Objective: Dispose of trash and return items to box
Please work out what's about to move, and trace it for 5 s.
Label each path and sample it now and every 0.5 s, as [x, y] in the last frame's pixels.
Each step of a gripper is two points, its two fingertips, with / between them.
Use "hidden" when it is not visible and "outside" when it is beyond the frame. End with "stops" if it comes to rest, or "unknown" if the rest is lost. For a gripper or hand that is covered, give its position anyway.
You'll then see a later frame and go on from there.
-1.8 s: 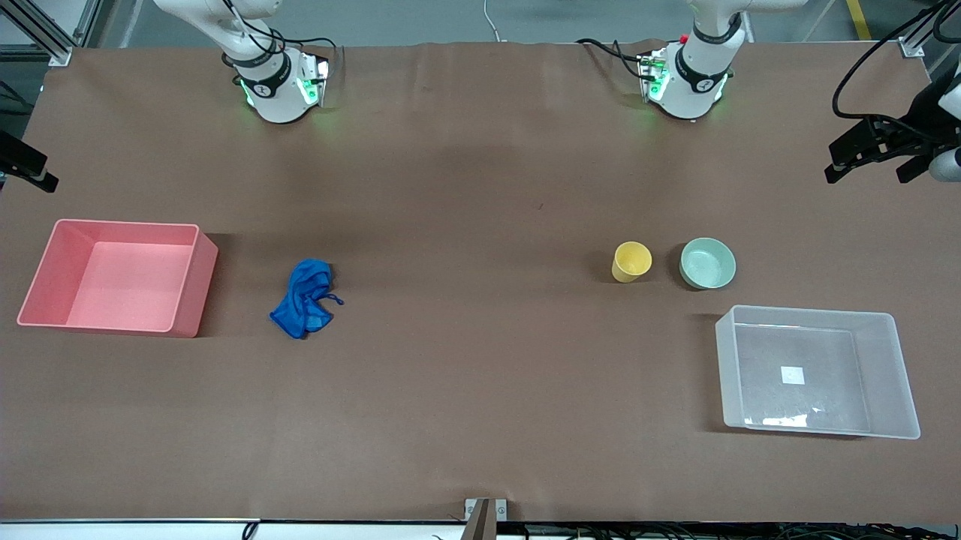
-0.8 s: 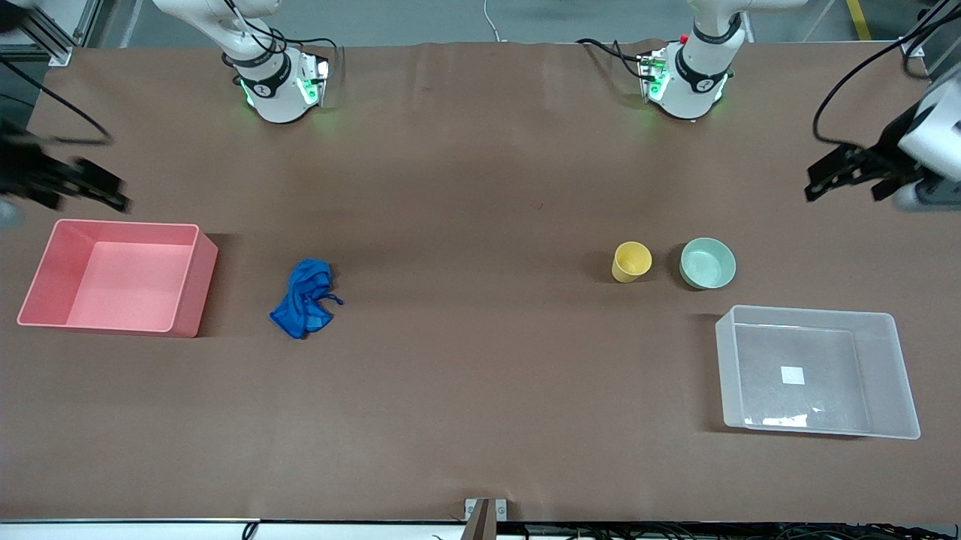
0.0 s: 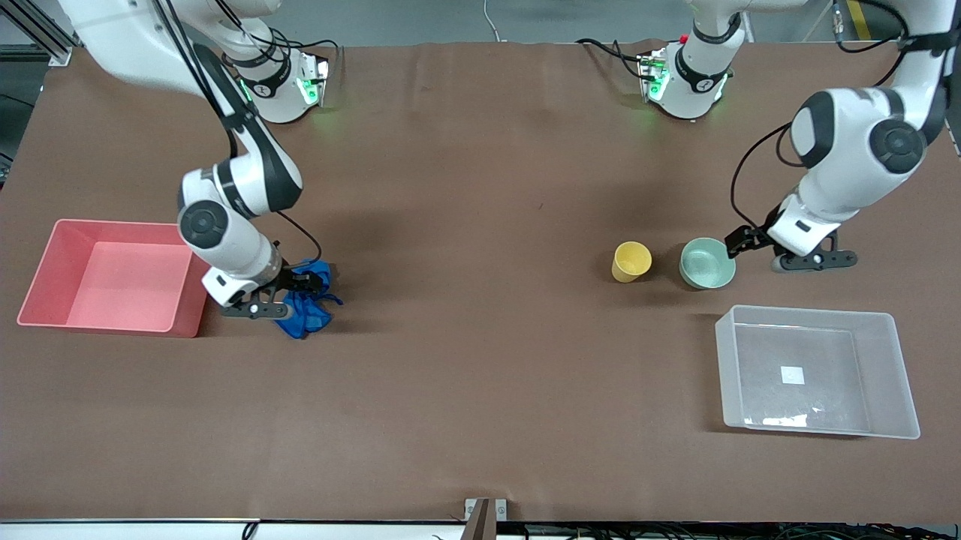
blue cloth: [305, 299] [306, 299] [311, 301] [249, 284] [92, 231] [118, 247] [151, 265] [165, 274] stops
mint green bowl: [707, 264] [707, 264] [707, 264] [707, 268] [732, 251] [754, 302] [777, 354] [781, 373] [772, 365] stops
robot's left gripper: [731, 255]/[774, 253] [716, 265]/[753, 261] [711, 269]/[734, 267] [724, 270]/[727, 270] [750, 254]/[752, 254] [814, 304]/[816, 304] [822, 376]/[824, 376] [801, 380]/[803, 381] [789, 369]/[795, 369] [831, 357]/[868, 362] [816, 289]/[870, 296]
robot's right gripper: [271, 291]/[312, 292] [289, 293]/[324, 292] [301, 295]/[312, 295] [241, 272]/[251, 273] [85, 219]/[96, 219] [107, 241]/[116, 241] [150, 265]/[159, 265] [117, 272]/[156, 270] [52, 244]/[105, 249] outside/[36, 171] outside/[48, 184]

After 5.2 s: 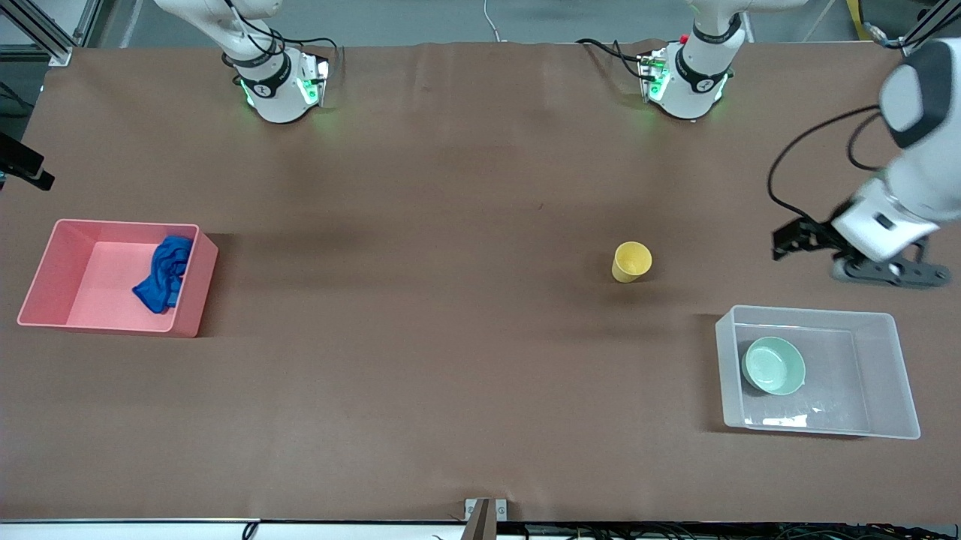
yellow cup: [631, 261] [631, 261] [631, 261] [634, 262] [638, 263] [649, 267] [695, 288] [739, 310] [769, 335] [794, 357] [784, 356]
robot's left gripper: [775, 256]/[829, 262] [676, 247]/[722, 252] [632, 261]/[672, 269] [627, 262]/[656, 269] [638, 267]/[641, 267] [658, 271]/[660, 271] [699, 290]/[701, 290] [760, 319]/[762, 319] [814, 354]/[816, 354] [810, 362]/[811, 363] [795, 362]/[797, 362]

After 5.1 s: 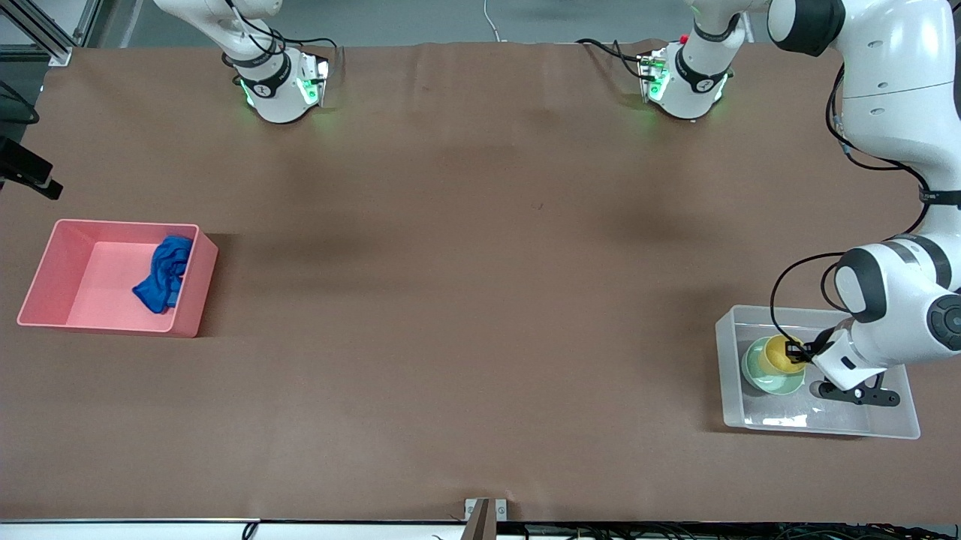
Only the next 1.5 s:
robot's left gripper: [793, 360]/[796, 361] [802, 367]/[837, 371] [837, 301]/[895, 301] [833, 209]/[899, 210]

